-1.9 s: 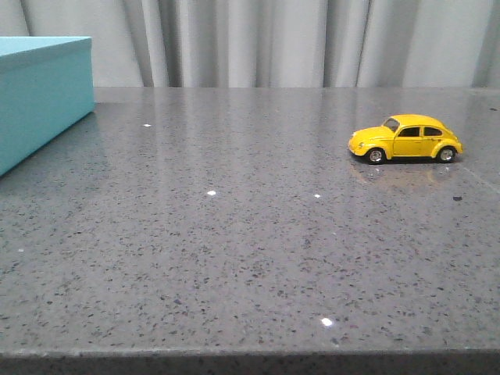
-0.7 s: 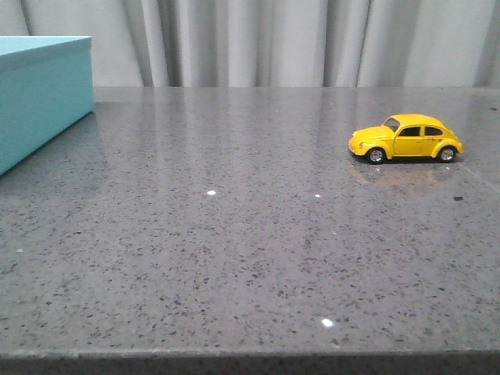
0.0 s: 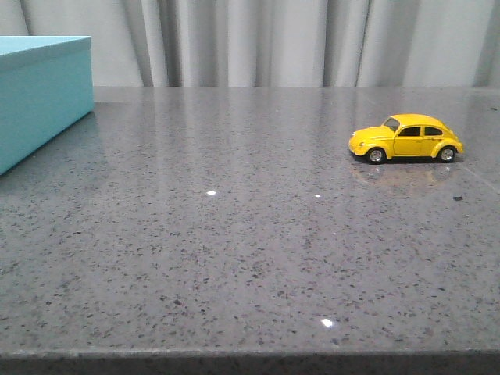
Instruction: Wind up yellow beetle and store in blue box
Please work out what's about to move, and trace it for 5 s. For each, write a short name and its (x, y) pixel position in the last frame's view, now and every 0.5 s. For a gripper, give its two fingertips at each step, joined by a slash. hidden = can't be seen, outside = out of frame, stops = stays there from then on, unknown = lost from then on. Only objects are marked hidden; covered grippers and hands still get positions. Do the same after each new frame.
yellow toy beetle car: (406, 139) (406, 139) (406, 139) (406, 139) (406, 139) (406, 139) (404, 139) (420, 139) (486, 140) (391, 139) (255, 137)
robot's right gripper: outside outside outside outside (432, 35)/(484, 42) (366, 85)/(413, 92) (361, 114)/(407, 120) (384, 117)/(432, 121) (475, 119)/outside (482, 37)/outside outside

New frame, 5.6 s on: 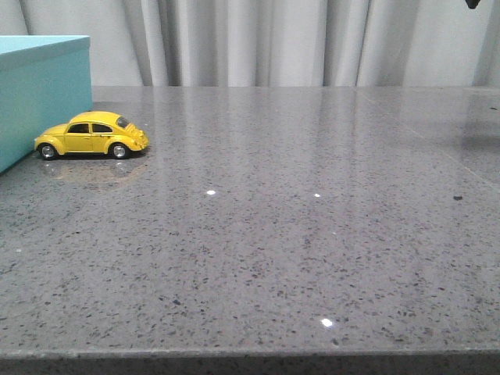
yellow toy beetle car: (92, 135) (91, 135) (91, 135) (90, 135) (93, 126) (108, 82) hidden hidden hidden hidden hidden
robot's left gripper: outside outside (90, 36)/(99, 58) (110, 103)/(114, 126) (111, 113)/(113, 129) (122, 72)/(127, 84) outside outside outside outside outside

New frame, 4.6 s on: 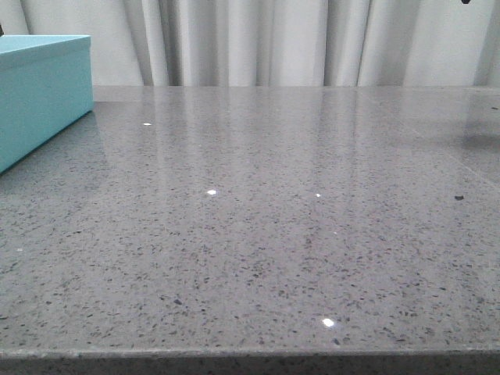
robot's right gripper: outside/(496, 0) outside/(496, 0) outside outside outside outside outside stops

